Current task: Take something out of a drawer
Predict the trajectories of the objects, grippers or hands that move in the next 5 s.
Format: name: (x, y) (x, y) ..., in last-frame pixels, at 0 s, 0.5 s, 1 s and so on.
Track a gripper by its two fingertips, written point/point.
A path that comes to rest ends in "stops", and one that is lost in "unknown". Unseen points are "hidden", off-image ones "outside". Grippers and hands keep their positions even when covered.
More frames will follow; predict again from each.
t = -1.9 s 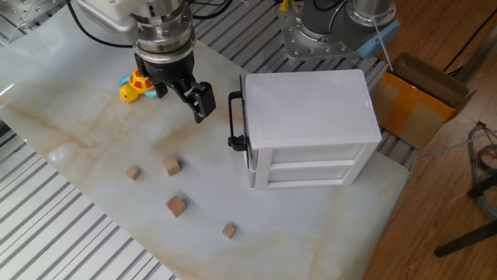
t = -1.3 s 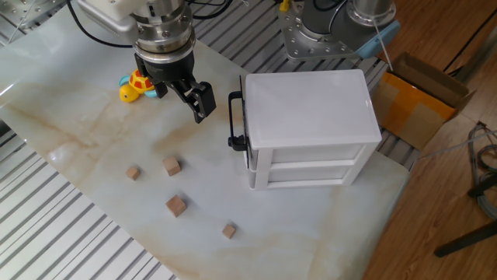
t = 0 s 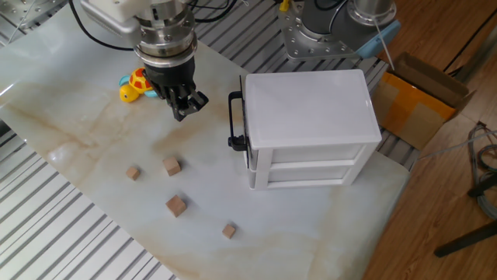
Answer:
gripper: (181, 116)/(181, 115) (177, 114)/(176, 114) (174, 113)/(174, 112) (173, 110)/(173, 109) (175, 108)/(174, 108) (176, 109)/(176, 109) (181, 109)/(181, 109) (180, 111)/(179, 110) (182, 109)/(182, 109) (183, 109)/(182, 109) (179, 108)/(171, 105)

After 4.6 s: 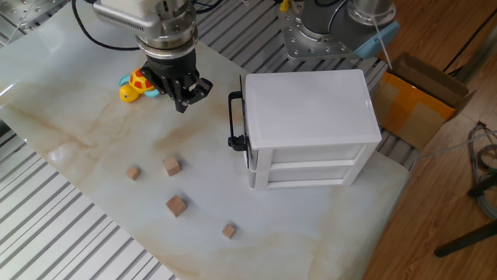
gripper: (182, 107)/(182, 107) (184, 110)/(170, 105) (203, 114)/(177, 109) (213, 111)/(183, 108) (221, 108)/(191, 106) (223, 108)/(193, 106) (226, 114)/(197, 112) (231, 115)/(199, 114) (234, 120)/(202, 119) stops

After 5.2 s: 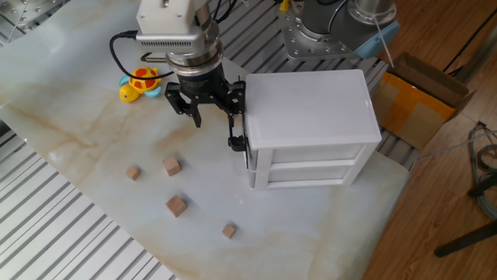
white drawer with black handle: (297, 122) (297, 122) (297, 122) (297, 122) (297, 122) (297, 122) (294, 122) (288, 122) (285, 122) stops
gripper: (231, 122)/(201, 122) (233, 121)/(203, 121) (238, 118)/(208, 119) (239, 120)/(209, 121) (237, 123)/(208, 124) (235, 123)/(207, 124) (231, 123)/(204, 124) (225, 119)/(197, 121) (218, 116)/(191, 117) (216, 111)/(189, 113) (222, 104)/(193, 105)

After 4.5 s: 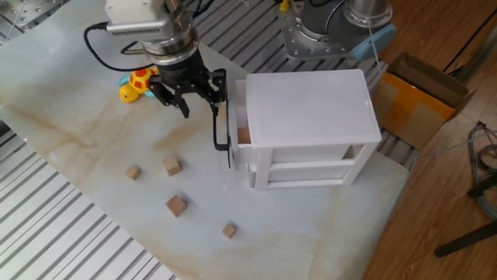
white drawer with black handle: (281, 123) (281, 123) (281, 123) (281, 123) (281, 123) (280, 123) (276, 123) (269, 122) (265, 122) (260, 122) (255, 121)
large wooden block: (248, 138) (248, 138) (248, 138) (248, 138) (248, 138) (248, 138) (244, 138) (237, 137) (232, 137) (227, 136) (223, 136)
gripper: (216, 112)/(189, 113) (222, 104)/(192, 106) (231, 105)/(200, 106) (237, 111)/(206, 111) (240, 116)/(209, 115) (239, 119)/(209, 118) (235, 119)/(206, 119) (228, 117)/(199, 116) (223, 116)/(195, 116) (219, 116)/(191, 116) (212, 113)/(185, 113)

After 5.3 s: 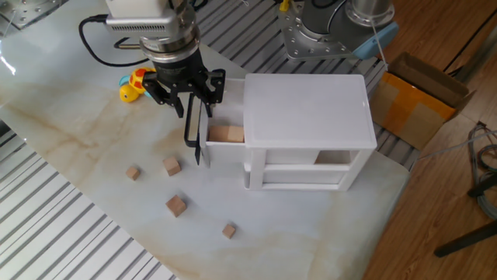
white plastic drawer cabinet: (305, 131) (305, 131) (305, 131) (305, 131) (301, 134) (296, 138) (292, 141) stops
white drawer with black handle: (253, 121) (253, 121) (253, 121) (253, 121) (248, 122) (242, 123) (231, 121) (226, 119) stops
small light wooden cube: (236, 135) (236, 135) (236, 135) (236, 135) (229, 134) (221, 133) (210, 130) (203, 127) stops
large wooden block: (221, 136) (221, 136) (221, 136) (221, 136) (215, 134) (207, 132) (198, 128) (193, 125) stops
gripper: (209, 112)/(183, 112) (213, 110)/(185, 110) (212, 113)/(210, 113) (220, 119)/(220, 119) (218, 125)/(217, 125) (206, 125)/(205, 125) (191, 120)/(191, 120) (183, 114)/(182, 114) (203, 109)/(172, 108) (212, 109)/(180, 107) (215, 117)/(185, 113)

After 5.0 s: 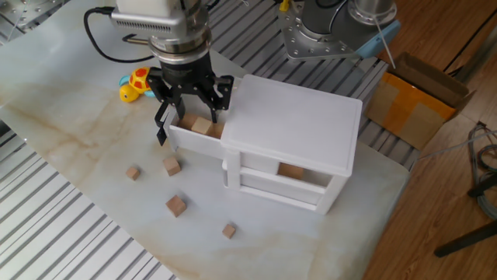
small light wooden cube: (202, 127) (202, 127) (202, 127) (203, 118) (197, 112) (187, 110) (172, 97) (157, 85) (148, 87) (138, 94) (127, 102)
gripper: (215, 117)/(184, 113) (216, 124)/(187, 119) (205, 129)/(199, 128) (205, 117)/(205, 117) (204, 111)/(204, 111) (191, 110)/(190, 110) (176, 94)/(175, 94) (169, 89)/(169, 89) (139, 74)/(139, 74) (134, 77)/(133, 77) (126, 98)/(125, 98)

